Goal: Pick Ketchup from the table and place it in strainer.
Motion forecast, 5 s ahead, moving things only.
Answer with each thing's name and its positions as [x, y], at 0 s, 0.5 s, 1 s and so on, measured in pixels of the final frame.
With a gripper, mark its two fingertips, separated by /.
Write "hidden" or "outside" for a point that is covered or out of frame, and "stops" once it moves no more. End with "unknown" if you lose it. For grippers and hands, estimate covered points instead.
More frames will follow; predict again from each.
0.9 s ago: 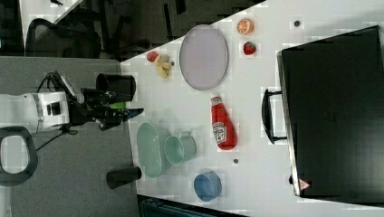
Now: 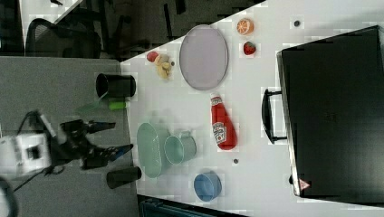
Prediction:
red ketchup bottle: [223, 124] [223, 124] [223, 124] [223, 124] [222, 123] [219, 123] [210, 124] [165, 125] [133, 135] [128, 154] [135, 156]
black robot gripper: [133, 146]/[115, 125] [157, 140]/[143, 125] [182, 134]/[171, 125] [207, 128]/[199, 126] [221, 129]/[213, 127] [227, 131]/[220, 128] [219, 131]/[211, 128] [173, 132]/[166, 131] [141, 142]/[133, 141] [135, 160]/[128, 159] [134, 155]/[125, 153]

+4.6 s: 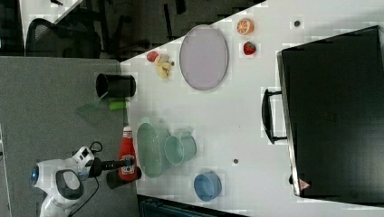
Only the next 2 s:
red ketchup bottle: [127, 156] [136, 156] [145, 155] [154, 155] [155, 155]
black robot gripper: [134, 162]/[128, 161] [134, 154]/[125, 152] [133, 146]/[121, 143] [133, 138]/[118, 133] [140, 137]/[125, 121]

